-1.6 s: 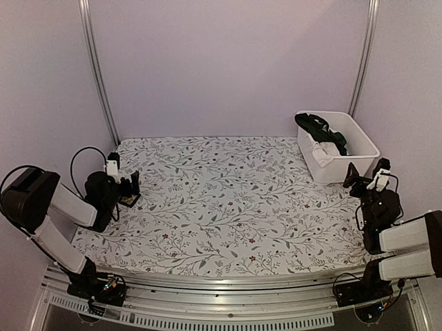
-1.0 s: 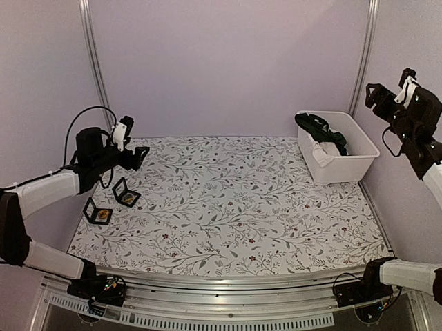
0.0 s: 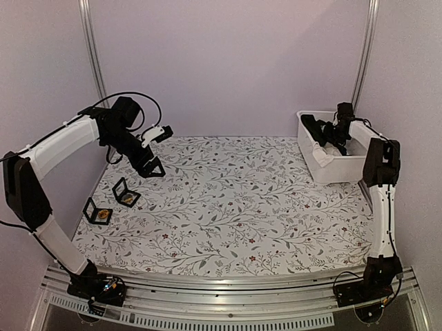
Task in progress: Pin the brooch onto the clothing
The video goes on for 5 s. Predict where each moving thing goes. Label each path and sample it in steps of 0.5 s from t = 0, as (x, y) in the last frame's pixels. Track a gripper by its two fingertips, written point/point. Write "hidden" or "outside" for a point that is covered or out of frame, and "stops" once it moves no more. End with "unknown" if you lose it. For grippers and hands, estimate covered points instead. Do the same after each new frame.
white and green T-shirt: (323, 141) (312, 110) (285, 89) (193, 145) (185, 205) (185, 205) (186, 204) (196, 188) (227, 166) (224, 227) (221, 232)
robot's left gripper: (153, 158)/(165, 175) (147, 150)/(158, 168) (120, 133)/(136, 152) (119, 144)/(135, 164) (127, 194)/(133, 211) (97, 214)/(105, 229) (111, 220)/(111, 220) (105, 155)/(105, 155) (112, 139)/(112, 139) (140, 193)/(140, 193) (141, 191)/(141, 191)
robot's right gripper: (325, 135)/(326, 136) (345, 67)/(346, 67) outside (237, 79)/(239, 78) (263, 152)/(277, 152) (210, 199)/(225, 197) (216, 215)/(217, 215) (232, 142)/(232, 142) (280, 117)/(281, 117) (264, 244)/(267, 243) (244, 252)/(248, 252)

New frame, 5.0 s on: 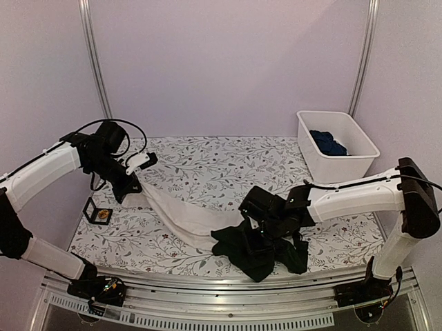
white and green T-shirt: (221, 232) (219, 232) (218, 233) (216, 233) (217, 224) (238, 133) (242, 113) (222, 204) (221, 207) (214, 212) (214, 212)
robot's left gripper: (141, 191)/(141, 191) (141, 190)/(141, 190) (141, 191)/(141, 191) (140, 191)/(140, 191) (124, 189)/(124, 189) (138, 55)/(138, 55) (142, 115)/(142, 116) (142, 218)/(142, 219) (131, 229)/(131, 235) (139, 201)/(140, 209) (150, 206)/(153, 212)
robot's right gripper: (244, 252)/(248, 252) (232, 261)/(246, 258) (246, 255)/(260, 258) (243, 263)/(243, 263) (269, 214)/(269, 214) (303, 21)/(303, 21) (309, 86)/(309, 86) (287, 239)/(287, 239) (290, 247)/(293, 248) (278, 181)/(286, 181) (264, 189)/(266, 189)

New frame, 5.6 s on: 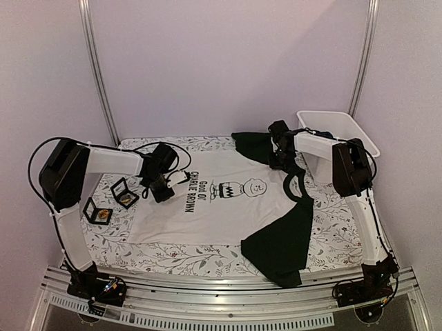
round brooch: (126, 199) hidden hidden (126, 200) (125, 200) (124, 200) (131, 194) (156, 186) (181, 209) (182, 217) (182, 216)
robot's left gripper: (162, 189)/(167, 198) (128, 182)/(137, 203) (125, 192)/(123, 210) (128, 190)/(116, 202) (129, 195)/(117, 205) (126, 197)/(118, 203) (129, 193)/(122, 200) (170, 182)/(162, 193) (191, 209)/(180, 219) (190, 214)/(178, 224) (189, 214)/(178, 224)
robot's right gripper: (275, 166)/(278, 166) (223, 180)/(246, 168) (225, 203)/(248, 193) (218, 210)/(241, 200) (217, 212)/(240, 201) (216, 212)/(239, 201) (217, 211)/(240, 200) (211, 228)/(216, 192) (188, 221)/(184, 202) (186, 217)/(183, 208) (192, 222)/(190, 215)

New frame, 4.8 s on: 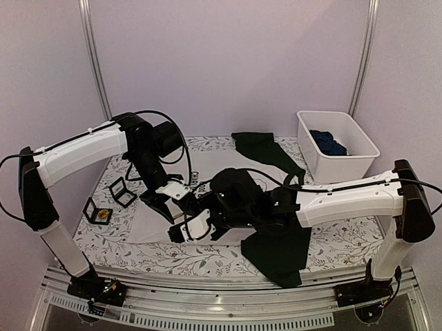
round brooch: (179, 217) (190, 214) (200, 218) (204, 221) (212, 221) (251, 216) (260, 214) (260, 214) (260, 214) (259, 213) (234, 192)
robot's left gripper: (186, 214)/(175, 224) (196, 211)/(185, 222) (207, 213)/(195, 225) (213, 219)/(200, 230) (212, 221)/(204, 228) (200, 207)/(192, 219) (165, 182)/(169, 207) (160, 185)/(165, 210) (160, 184)/(166, 210) (162, 186)/(167, 211) (170, 144)/(170, 173)
robot's right gripper: (188, 217)/(186, 210) (202, 218)/(201, 207) (203, 224)/(203, 211) (203, 223)/(202, 213) (205, 223)/(205, 222) (217, 212)/(218, 205) (242, 186)/(267, 176) (255, 214)/(269, 209) (256, 217)/(267, 214) (256, 217)/(266, 213) (230, 187)/(236, 183)

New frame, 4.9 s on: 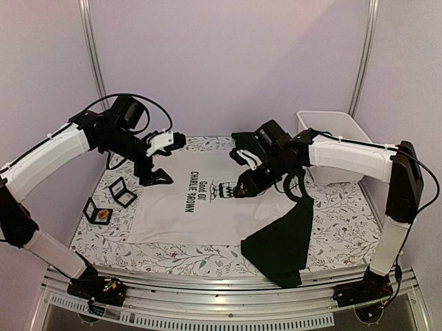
round brooch: (237, 193) (216, 186) (221, 190) (225, 192) (225, 191) (222, 188) (211, 163) (197, 147) (187, 144) (185, 144) (191, 157)
robot's left gripper: (171, 156)/(172, 183) (128, 140)/(125, 174) (216, 171)/(202, 201) (225, 175)/(214, 201) (223, 191)/(221, 197) (224, 193)/(223, 194) (205, 158)/(206, 158) (188, 141)/(188, 141) (175, 138)/(175, 139) (175, 139)/(175, 139) (171, 142)/(179, 174)
robot's right gripper: (236, 196)/(244, 192) (218, 189)/(213, 180) (227, 201)/(220, 190) (233, 197)/(227, 187) (230, 197)/(223, 187) (228, 194)/(224, 188) (236, 192)/(235, 175) (204, 150)/(206, 139) (192, 150)/(192, 142) (189, 149)/(189, 149) (193, 161)/(193, 161)

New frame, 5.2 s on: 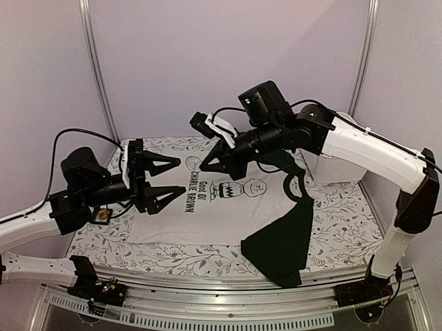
round brooch: (194, 163) (197, 197) (195, 195) (194, 192) (191, 187) (189, 182) (189, 180) stops
robot's left gripper: (180, 161)/(185, 188) (181, 174)/(185, 197) (187, 184)/(189, 195) (189, 192)/(189, 192) (187, 188)/(187, 188) (186, 182)/(186, 182) (185, 181)/(185, 181) (187, 181)/(187, 182) stops
robot's right gripper: (201, 169)/(201, 169) (205, 198)/(205, 198) (201, 197)/(201, 197) (201, 193)/(201, 193) (212, 213)/(218, 187) (207, 174)/(218, 152) (199, 190)/(205, 171) (192, 184)/(193, 175) (192, 182)/(193, 179) stops

